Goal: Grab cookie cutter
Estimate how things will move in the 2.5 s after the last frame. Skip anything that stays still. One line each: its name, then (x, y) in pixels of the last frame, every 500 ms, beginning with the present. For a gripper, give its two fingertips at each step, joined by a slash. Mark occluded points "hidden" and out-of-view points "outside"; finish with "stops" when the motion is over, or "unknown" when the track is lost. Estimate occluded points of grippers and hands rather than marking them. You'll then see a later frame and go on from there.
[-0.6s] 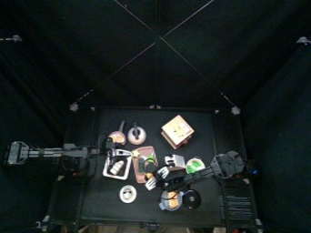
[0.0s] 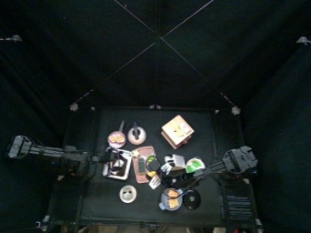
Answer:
left gripper: (121, 164)/(120, 166) (118, 177)/(115, 178) (115, 189)/(111, 190) (113, 200)/(108, 200) stops
right gripper: (152, 188)/(163, 171) (158, 184)/(169, 168) (164, 180)/(174, 164) (170, 176)/(181, 160) (178, 172)/(188, 155) (182, 169)/(192, 153)

